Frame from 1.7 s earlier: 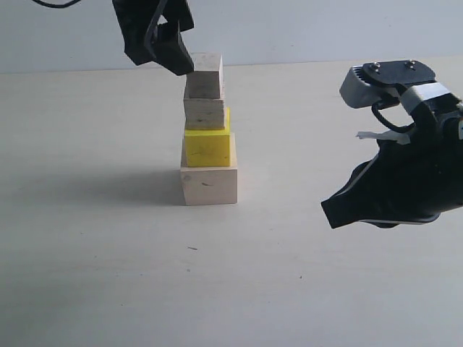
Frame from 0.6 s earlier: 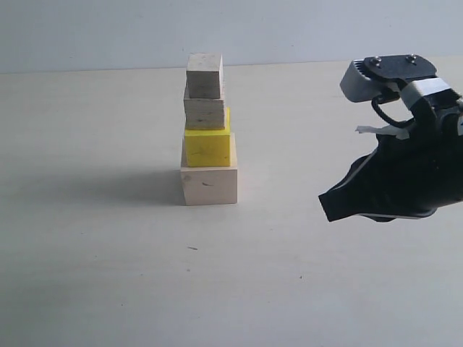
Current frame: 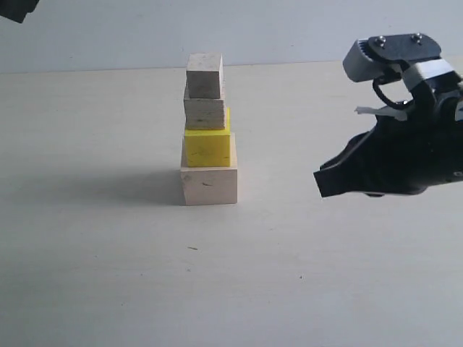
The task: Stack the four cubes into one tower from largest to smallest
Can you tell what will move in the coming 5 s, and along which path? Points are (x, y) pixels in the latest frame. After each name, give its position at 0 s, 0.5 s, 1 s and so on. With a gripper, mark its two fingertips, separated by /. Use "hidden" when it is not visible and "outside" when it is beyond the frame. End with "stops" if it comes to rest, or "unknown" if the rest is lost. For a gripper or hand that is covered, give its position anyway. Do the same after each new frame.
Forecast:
robot's left gripper: (36, 2)/(37, 2) (44, 50)/(45, 50) outside outside outside outside outside outside outside outside outside
robot's right gripper: (324, 181)/(324, 181) (340, 25)/(340, 25) outside outside outside outside outside outside outside stops

